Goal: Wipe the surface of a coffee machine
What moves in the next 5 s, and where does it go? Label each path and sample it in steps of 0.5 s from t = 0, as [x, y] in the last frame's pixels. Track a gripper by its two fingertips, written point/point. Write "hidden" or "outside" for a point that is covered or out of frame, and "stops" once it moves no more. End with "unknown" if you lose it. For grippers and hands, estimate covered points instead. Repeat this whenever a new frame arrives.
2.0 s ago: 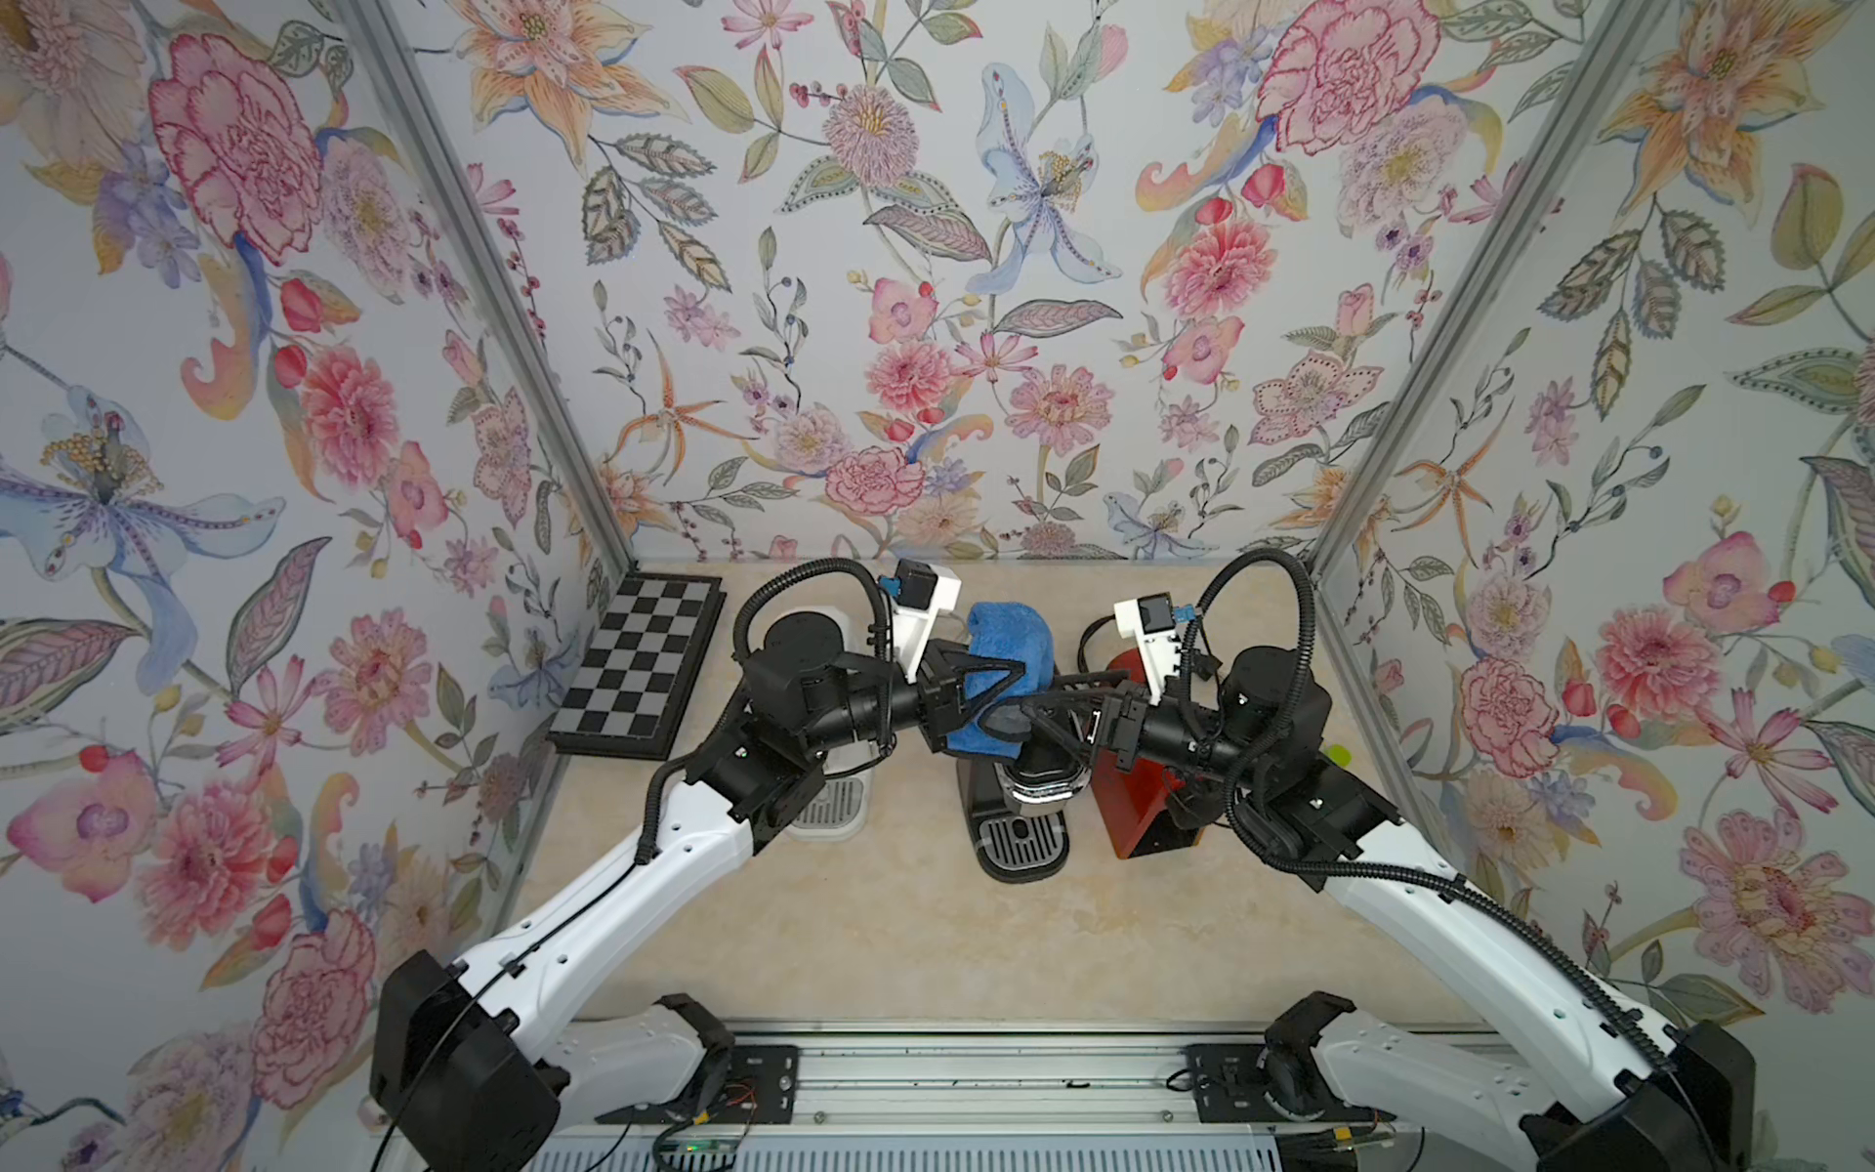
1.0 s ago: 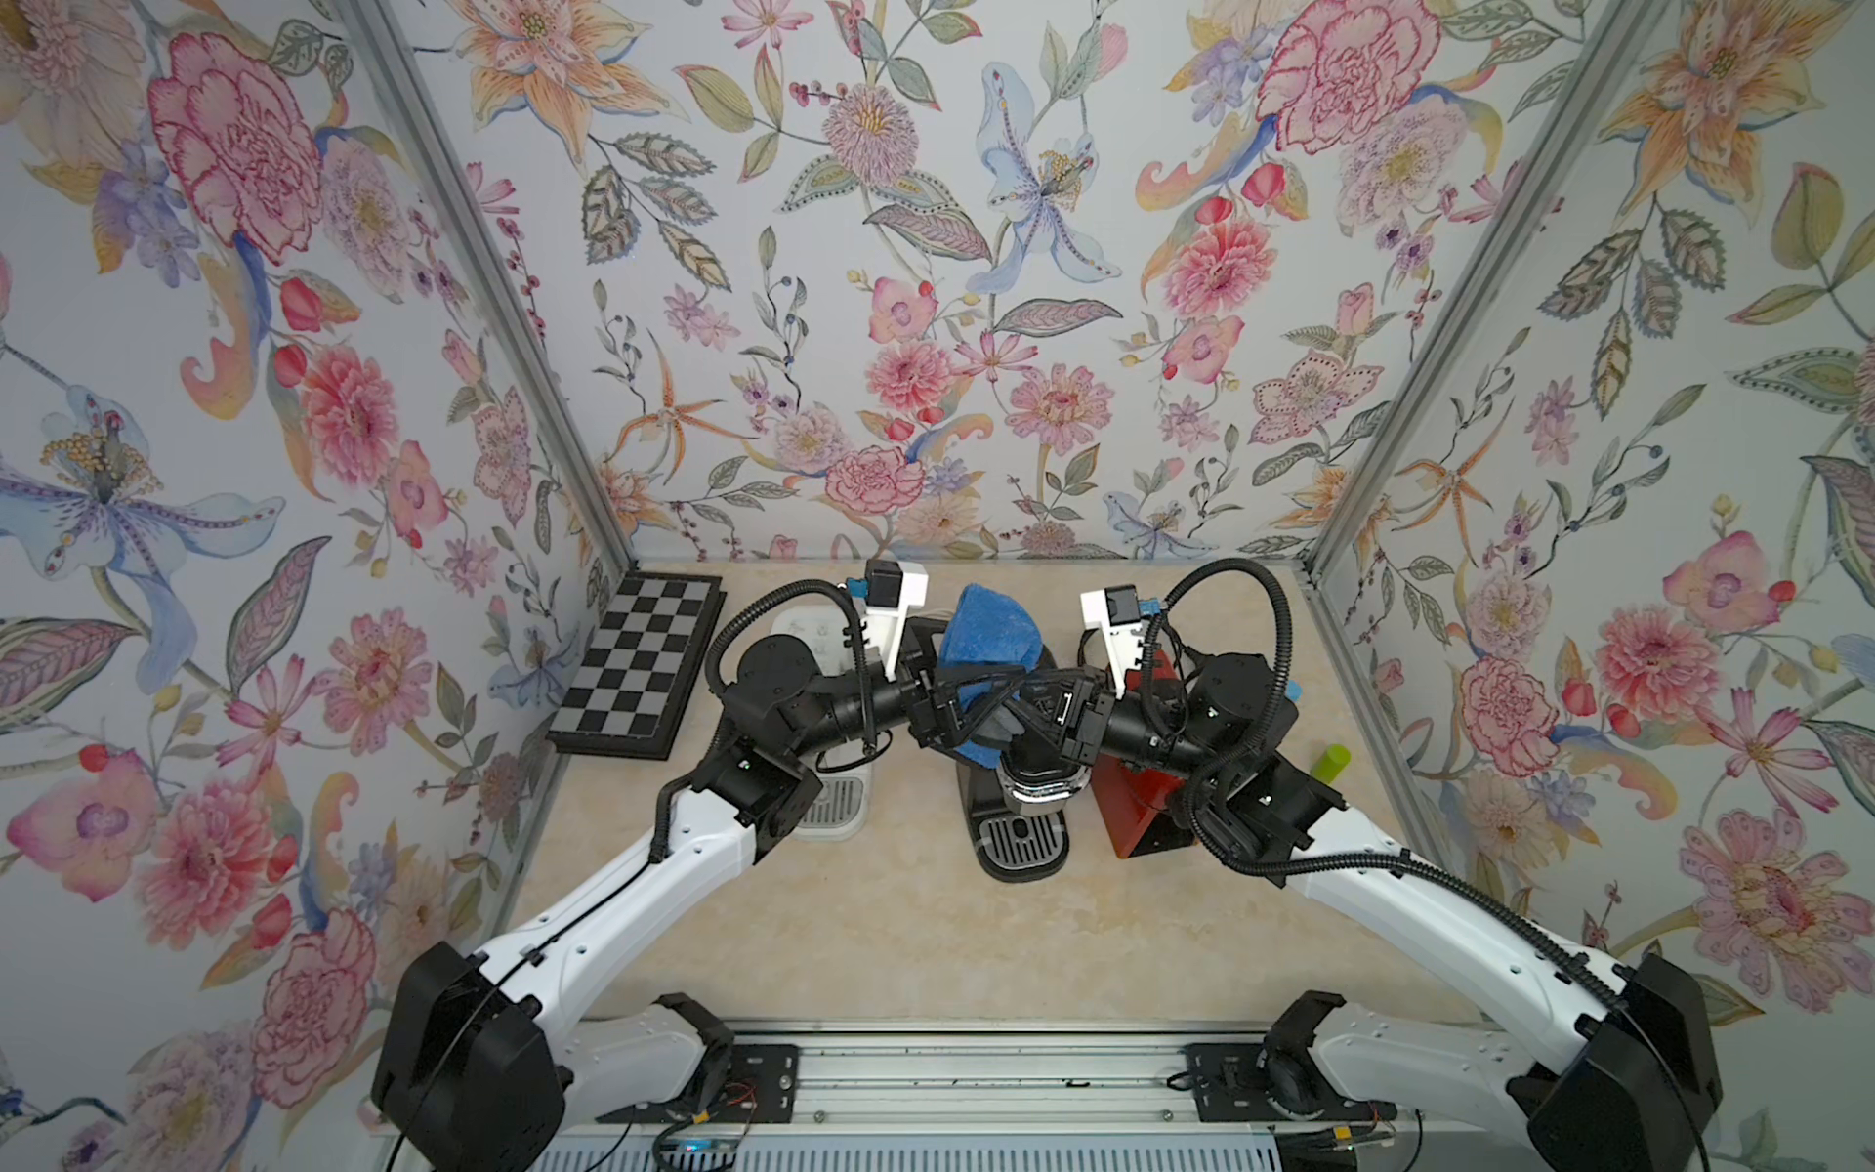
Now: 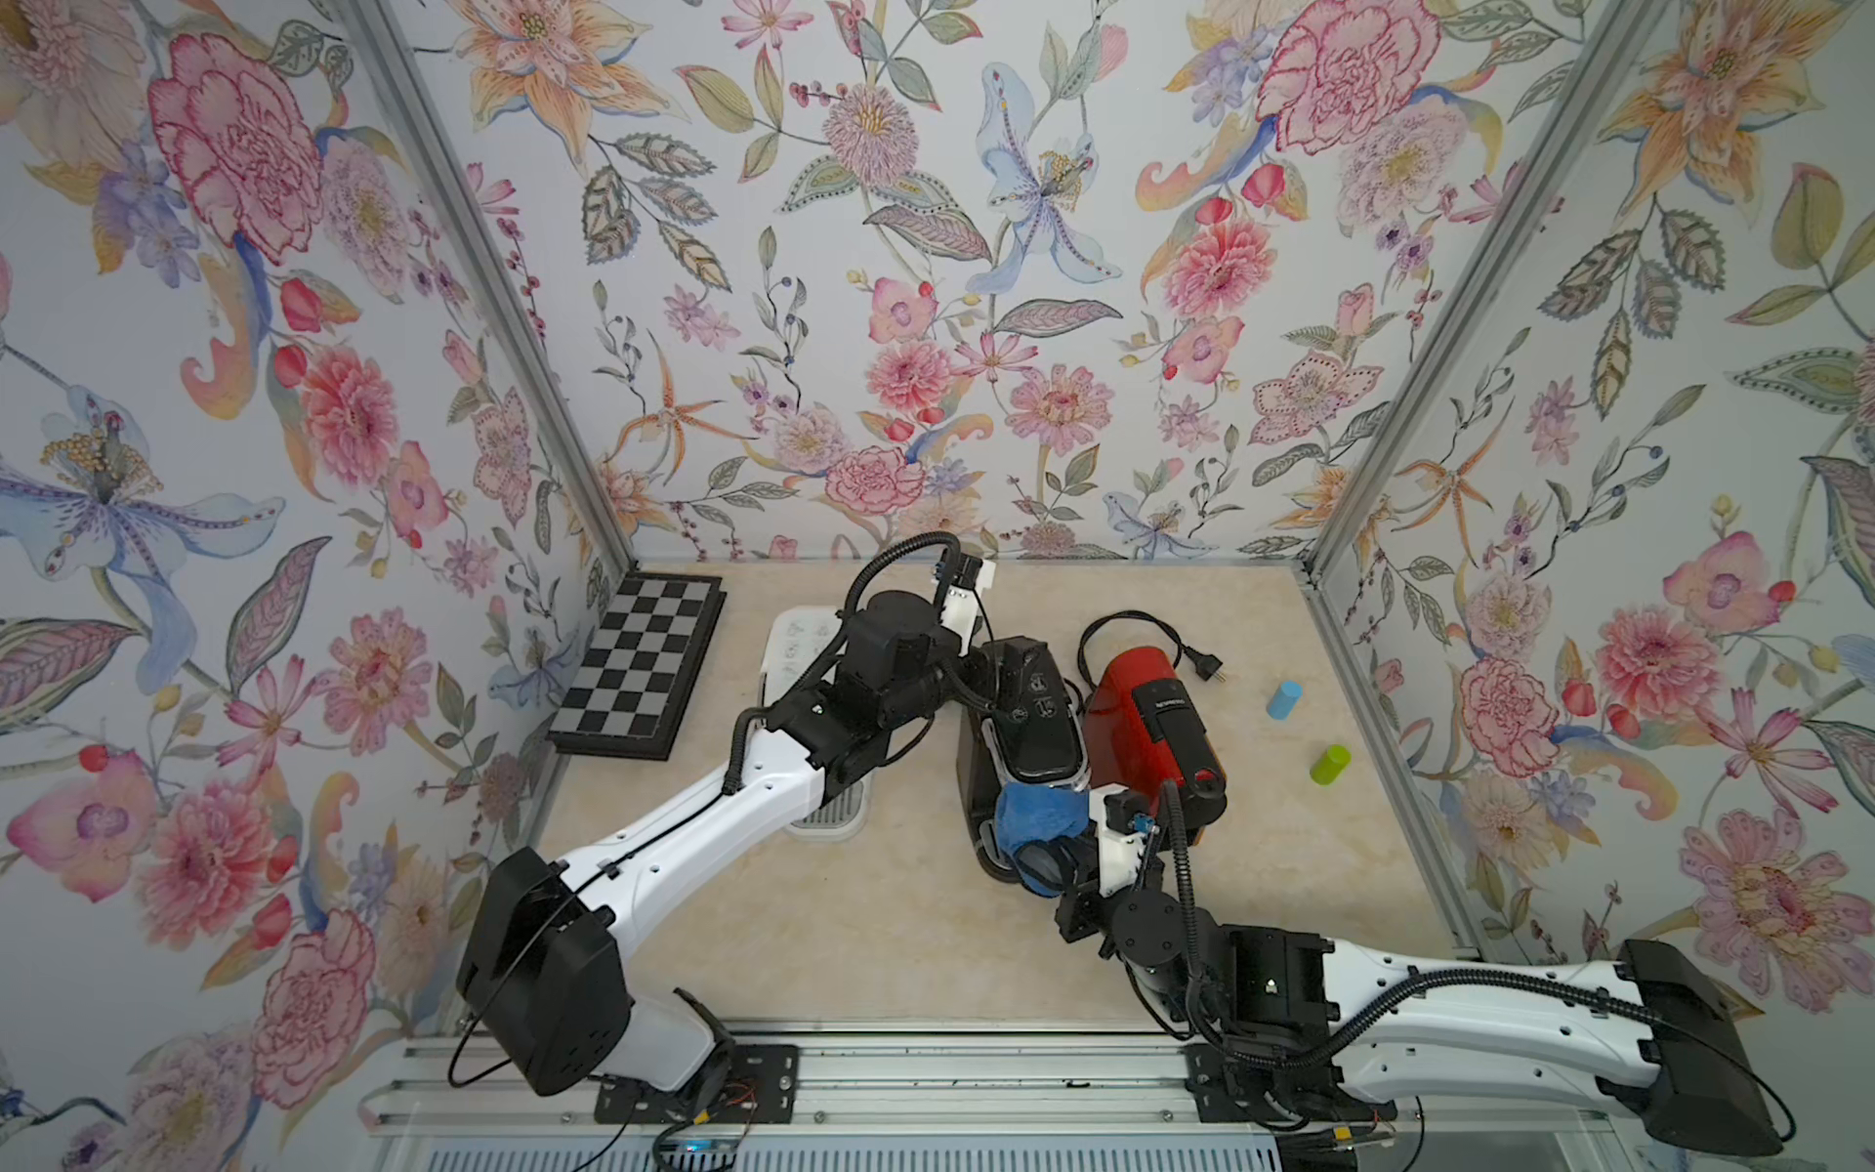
blue cloth: [1040, 835] [1048, 832] [1033, 845] [1069, 842] [1040, 856] [1014, 847] [998, 830] [990, 816] [1006, 812] [1007, 805] [981, 812]
right gripper: [1028, 844]/[1014, 858] [1046, 837]/[1032, 852] [1028, 848]/[1013, 863] [1064, 840]/[1049, 854] [1031, 848]/[1017, 863] [1007, 831]/[992, 845] [991, 811]/[976, 823] [982, 803]/[968, 815] [1002, 803]/[988, 815] [1017, 801]/[1002, 813] [986, 797]/[972, 809]

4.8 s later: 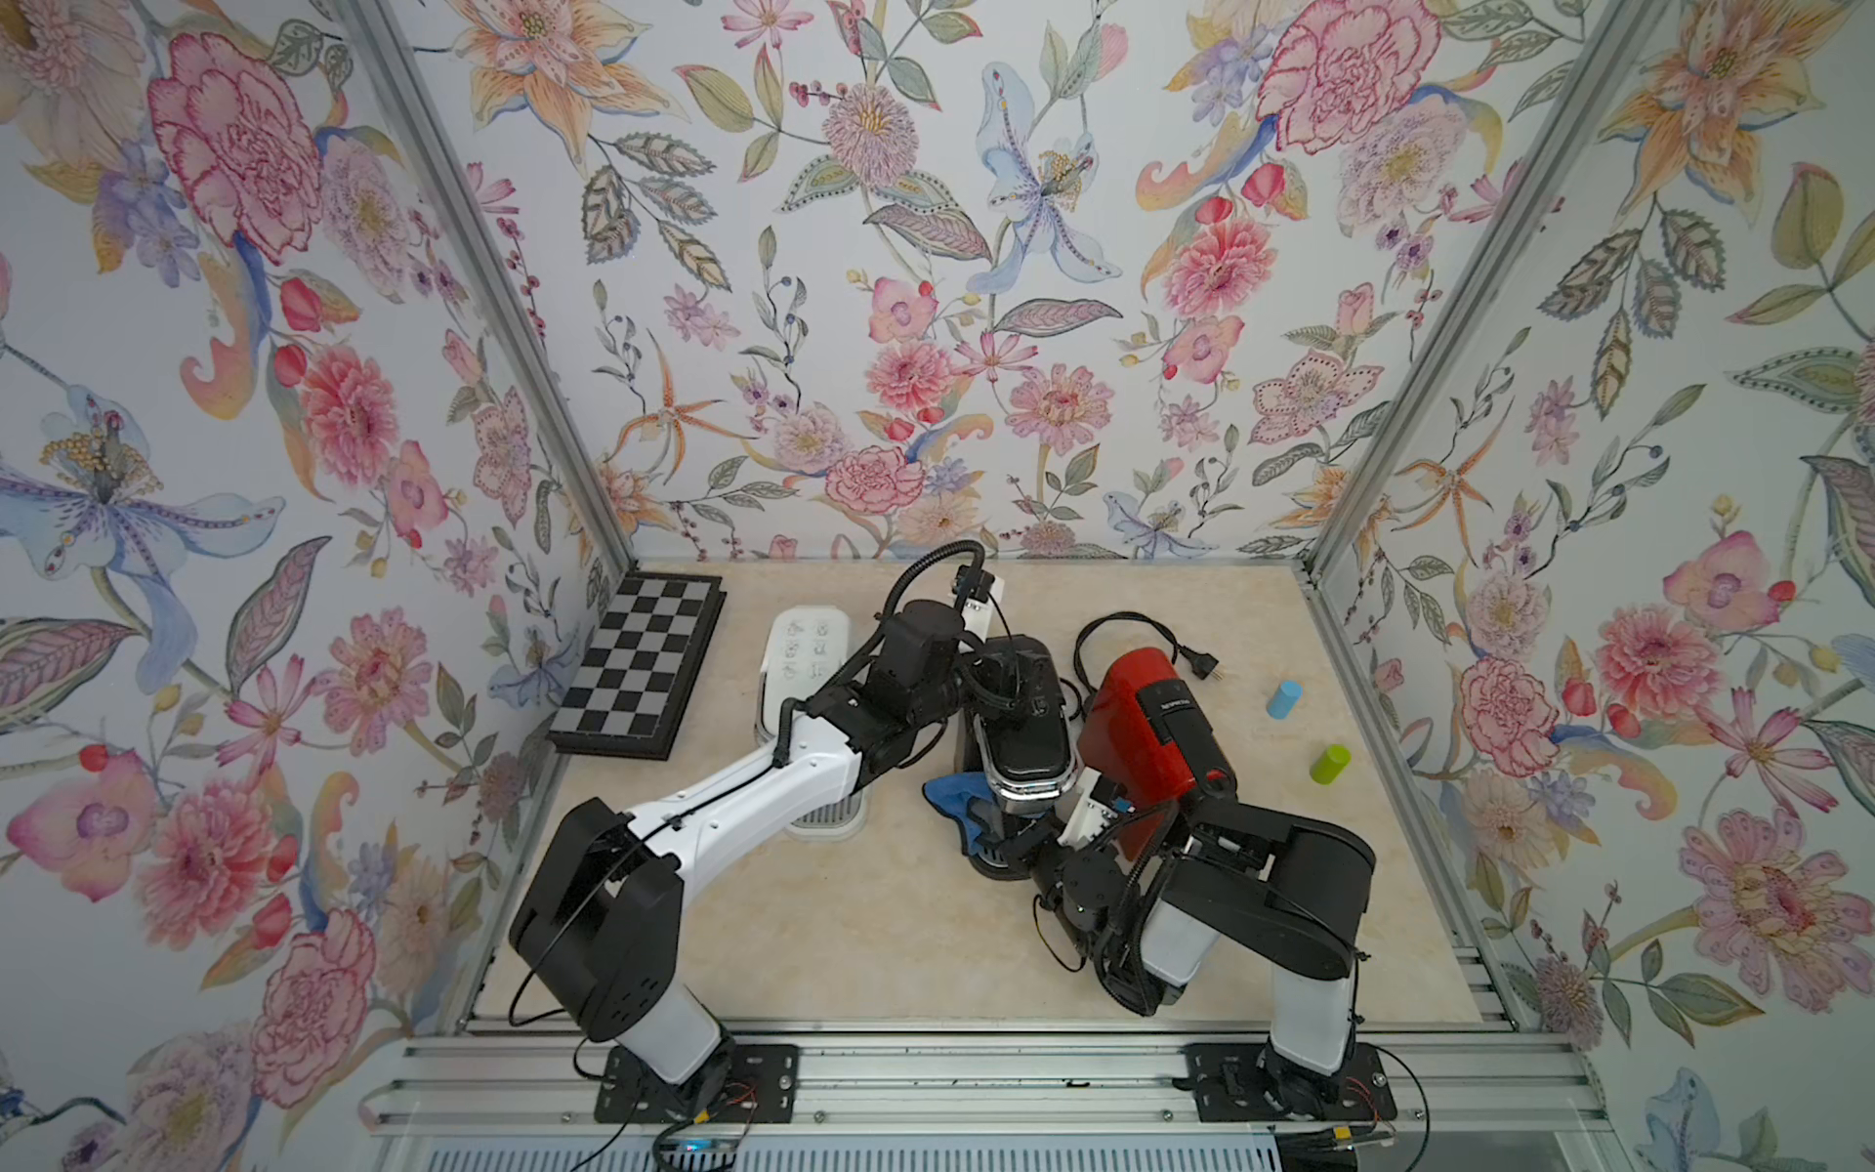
blue cloth: [981, 812] [981, 812] [1014, 809] [1003, 809] [983, 809] [961, 809] [994, 805] [1026, 801] [1012, 804] [975, 811] [1010, 806]
right gripper: [987, 797]/[973, 809] [985, 797]/[970, 809] [1015, 812]/[1000, 824] [1009, 807]/[995, 818] [988, 801]/[974, 812] [961, 797]/[946, 809] [994, 802]/[979, 814] [1024, 806]/[1010, 817] [1009, 804]/[994, 815] [972, 800]/[957, 812] [1009, 806]/[994, 818]

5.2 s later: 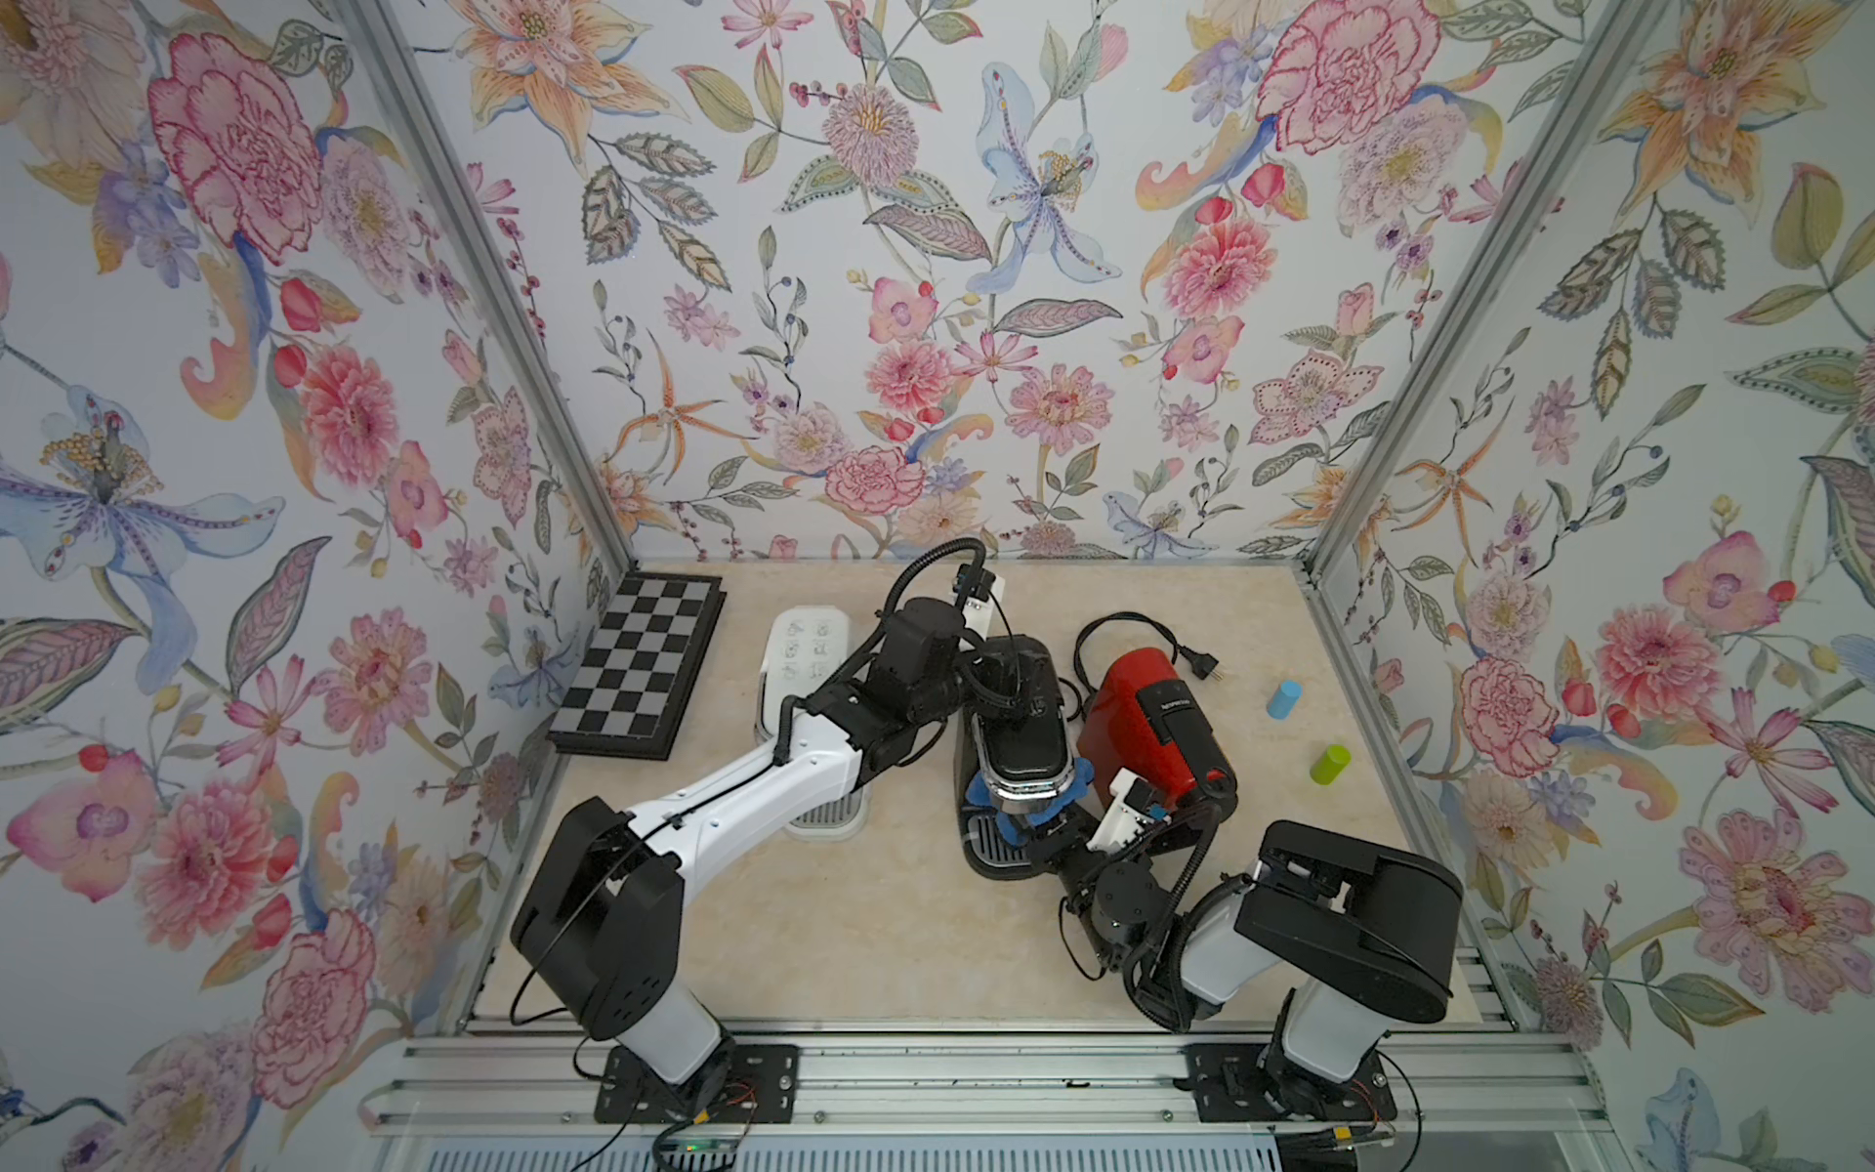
blue cloth: [1028, 803] [1012, 811] [987, 815] [979, 806] [976, 806] [987, 815] [967, 826] [984, 821] [1001, 815] [992, 823] [973, 856]
right gripper: [1028, 809]/[1014, 820] [1016, 807]/[1001, 818] [988, 806]/[973, 817] [976, 797]/[961, 809] [976, 794]/[961, 806] [984, 797]/[970, 809] [961, 812]/[949, 826] [977, 809]/[965, 824] [993, 807]/[981, 822] [983, 806]/[971, 820] [964, 842]/[952, 856]

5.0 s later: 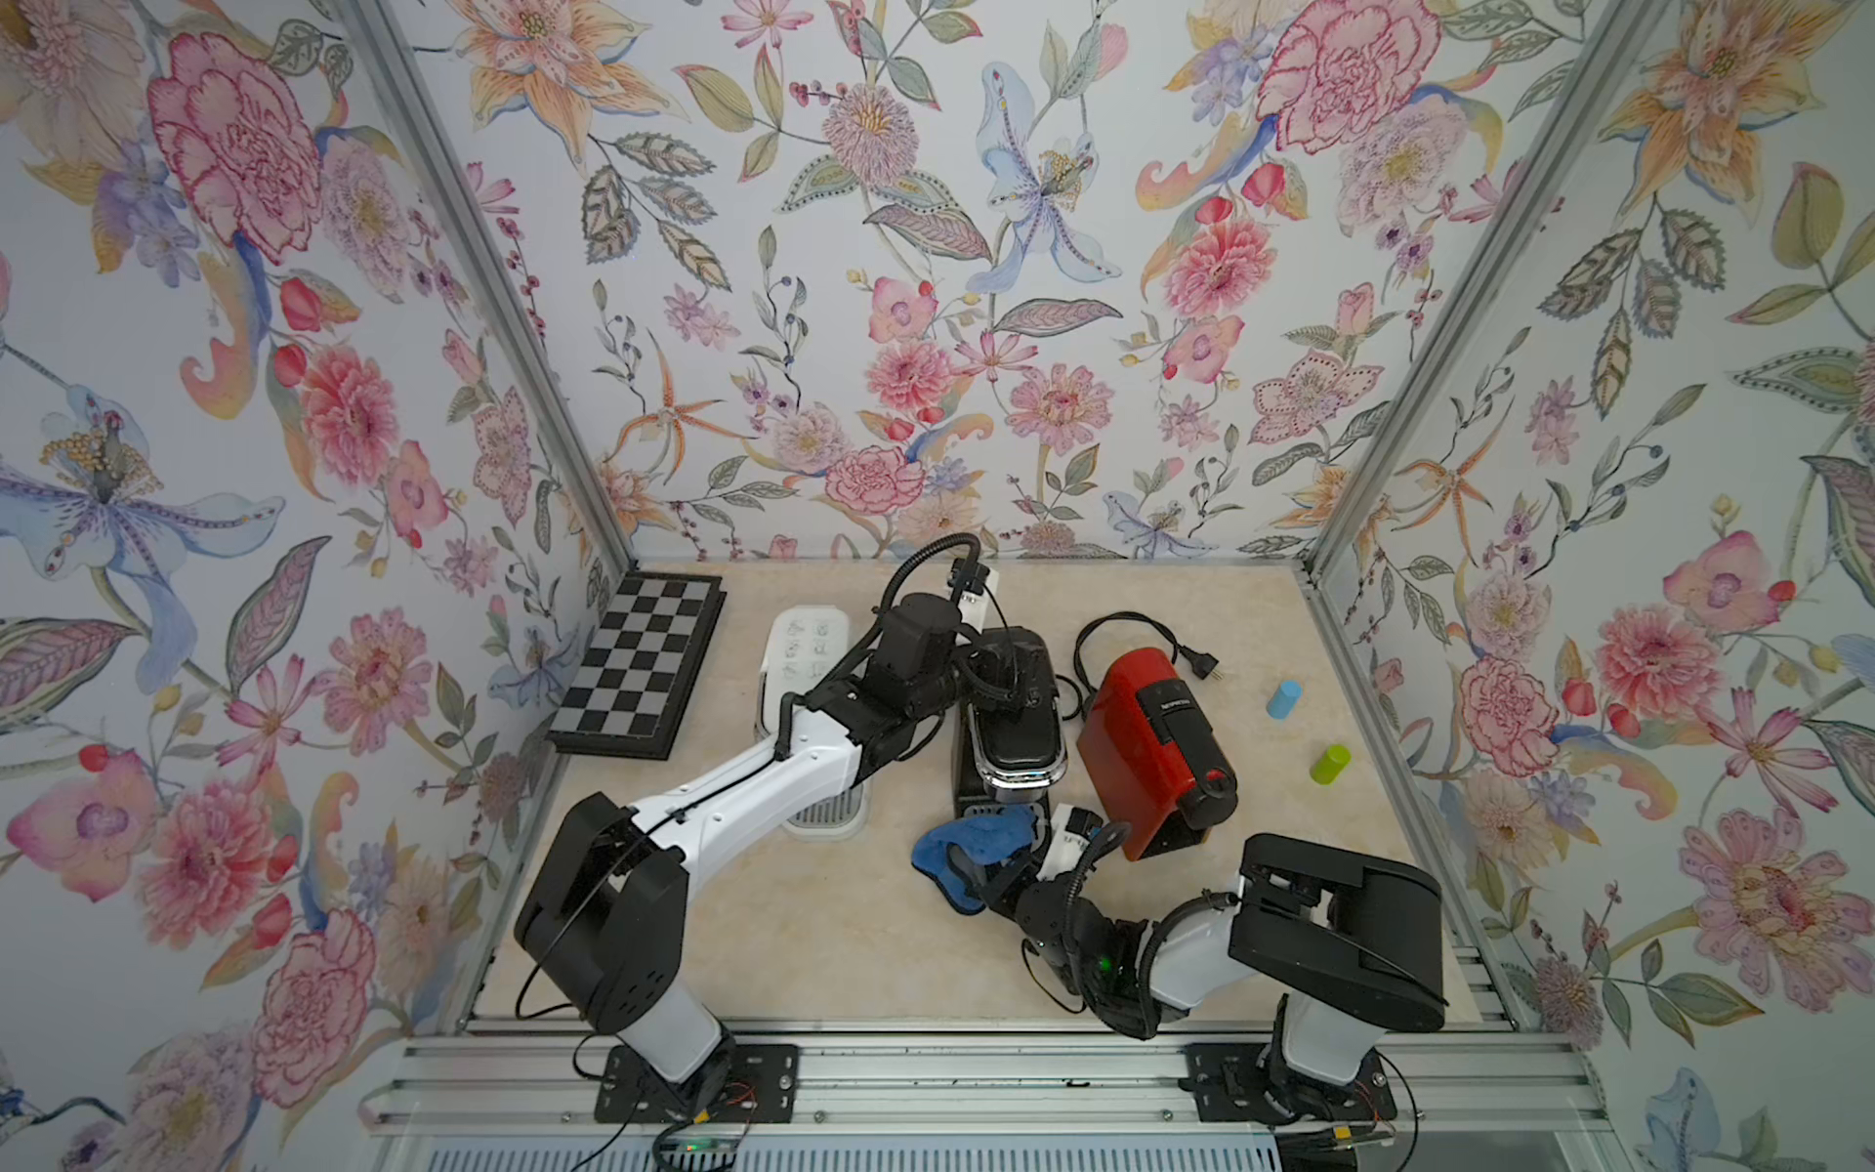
blue cloth: [970, 858] [1011, 820] [1004, 814] [994, 815] [952, 842] [963, 838] [1010, 854] [968, 853] [872, 744] [811, 696] [794, 645]
left gripper: [1040, 656]/[1025, 703] [1040, 656]/[1025, 703] [1040, 656]/[1025, 703] [1040, 656]/[1025, 703] [1037, 656]/[1023, 703] [1029, 659]/[1014, 711] [977, 618]/[959, 693] [857, 606]/[853, 673] [777, 608]/[786, 668] [752, 621]/[763, 674] [744, 627]/[759, 680]
right gripper: [961, 844]/[949, 858] [1005, 812]/[993, 826] [1002, 806]/[990, 820] [995, 809]/[983, 824] [941, 833]/[930, 848] [951, 824]/[940, 839] [999, 840]/[987, 854] [961, 868]/[947, 883] [855, 766]/[847, 780] [796, 711]/[792, 726] [779, 656]/[776, 671]

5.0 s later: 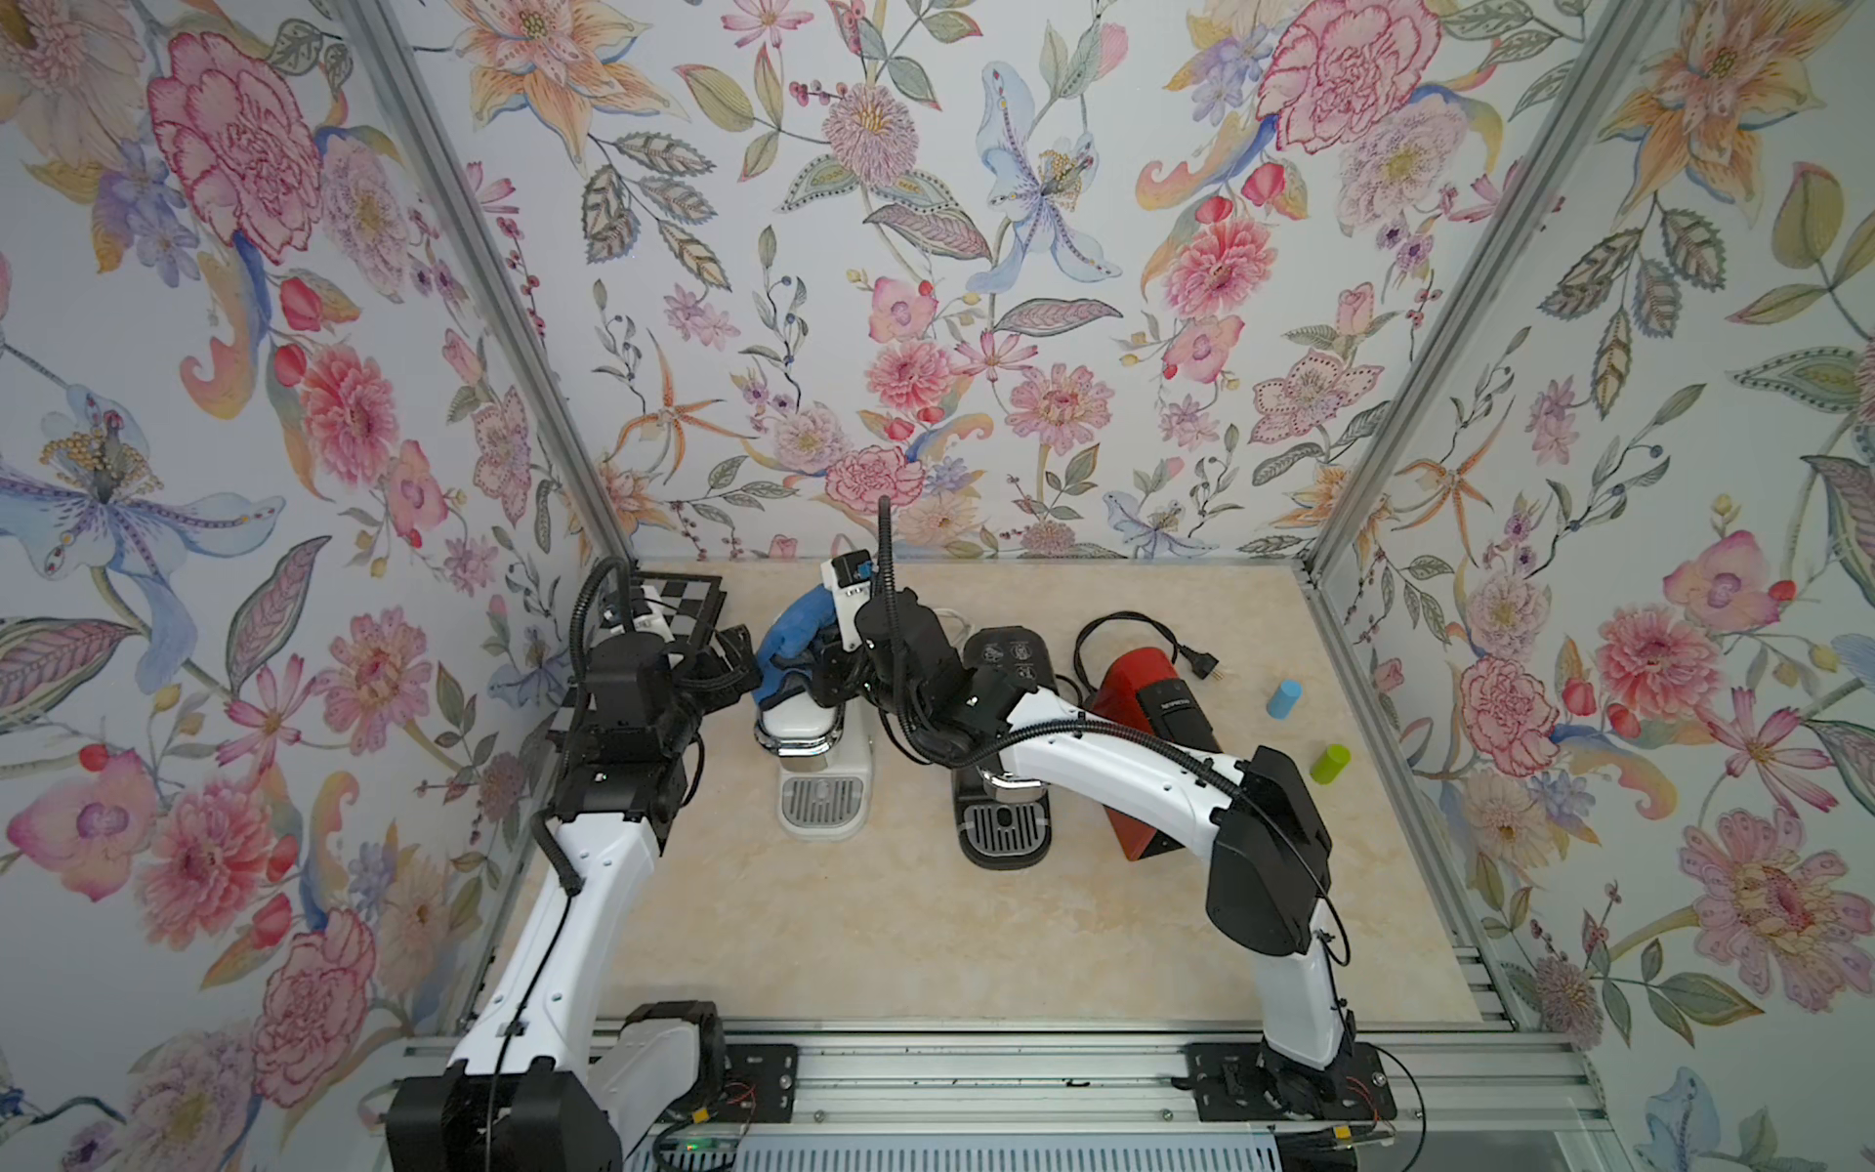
blue cloth: [794, 645] [806, 598] [779, 697] [787, 658] [805, 602] [781, 671] [787, 644] [780, 631] [782, 687] [806, 627] [808, 635]
right gripper: [779, 656]/[776, 671] [791, 612]/[788, 627] [762, 700]/[756, 715] [762, 677]/[759, 692] [786, 611]/[784, 626] [777, 680]/[774, 695] [774, 653]/[771, 668] [771, 640]/[768, 654] [787, 688]/[781, 703] [788, 627]/[785, 642] [790, 635]/[786, 650]

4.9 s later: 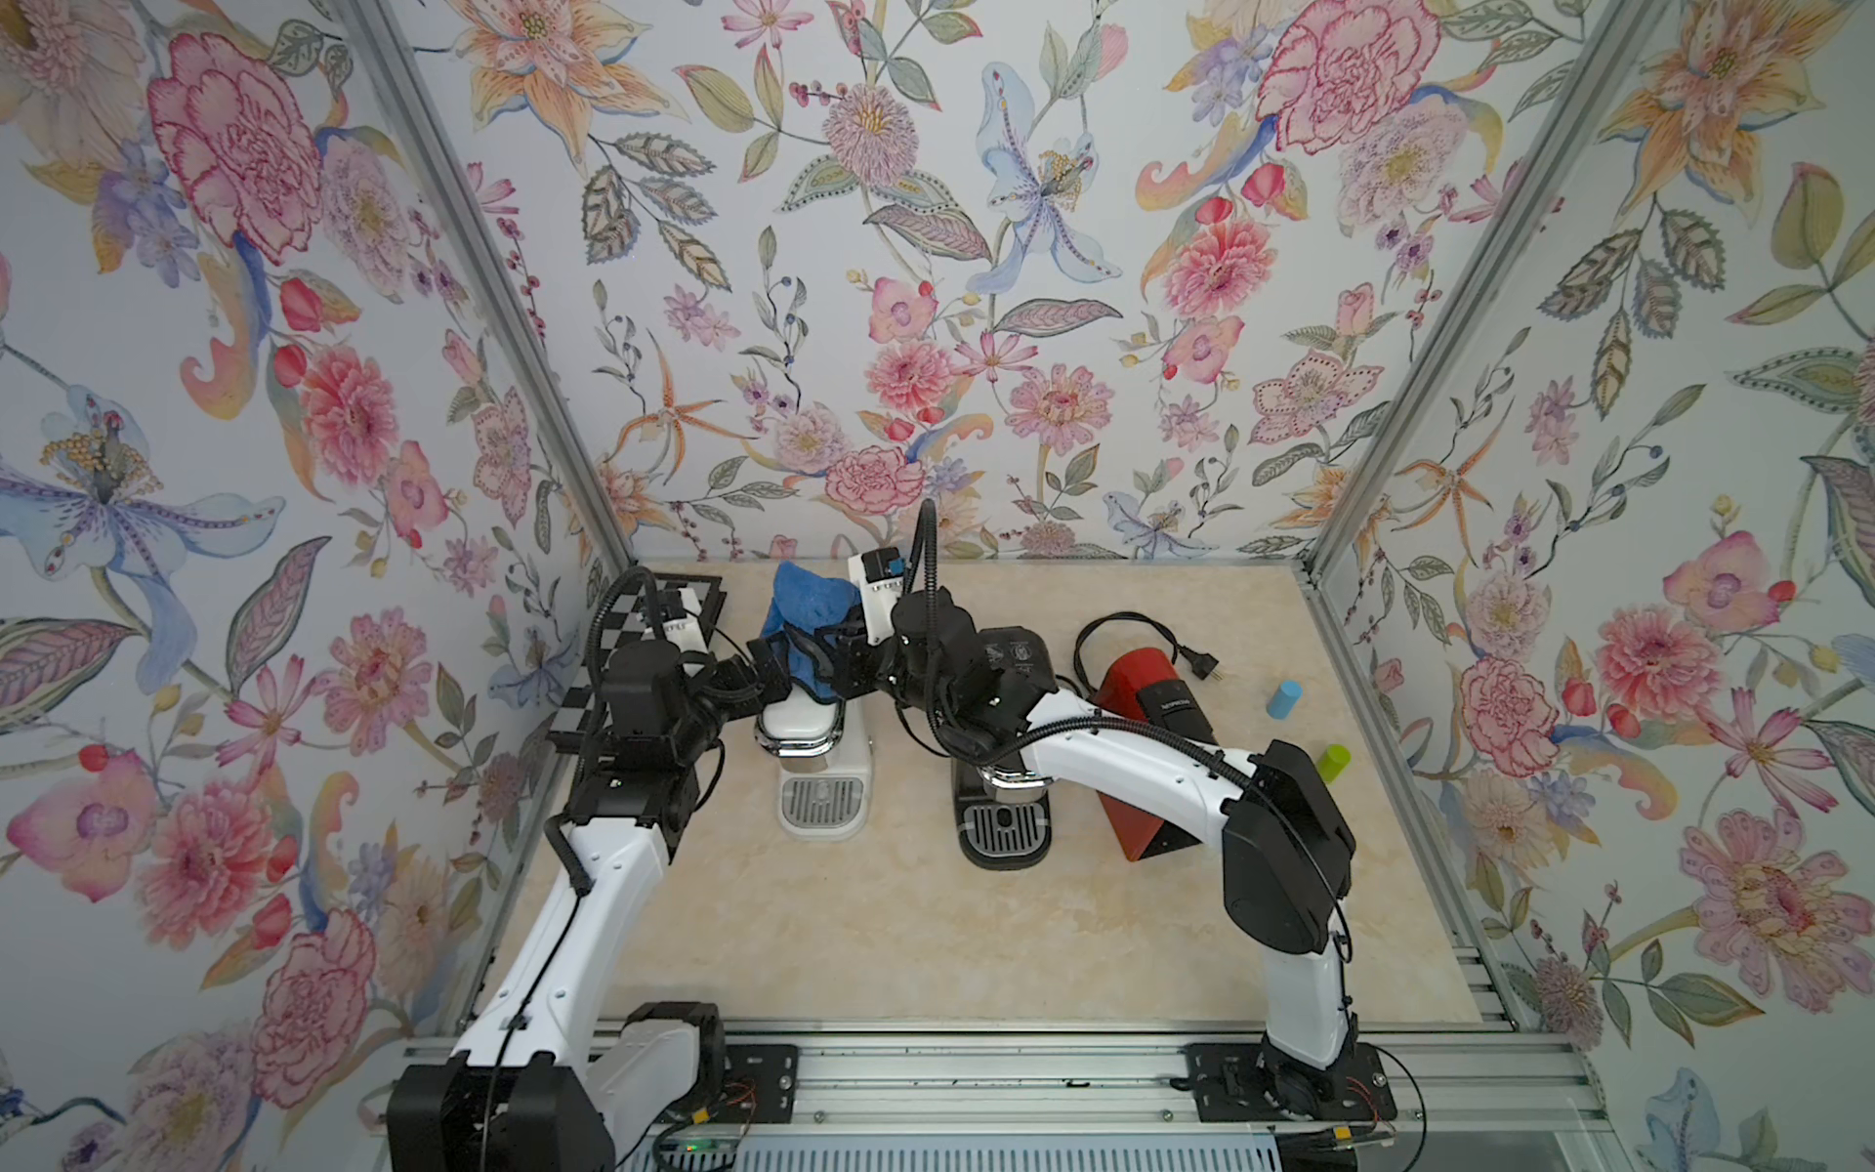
blue cloth: [809, 627] [806, 686] [825, 620] [845, 621] [871, 676] [862, 710] [844, 727] [817, 760] [817, 782] [838, 694] [850, 671]
right gripper: [788, 627]/[785, 642] [800, 689]/[794, 703] [810, 620]/[804, 635] [828, 618]/[824, 633] [863, 677]/[855, 692] [849, 720]/[843, 734] [827, 734]/[821, 748] [805, 759]/[799, 774] [797, 788]/[791, 803] [829, 703]/[823, 718] [853, 674]/[847, 689]

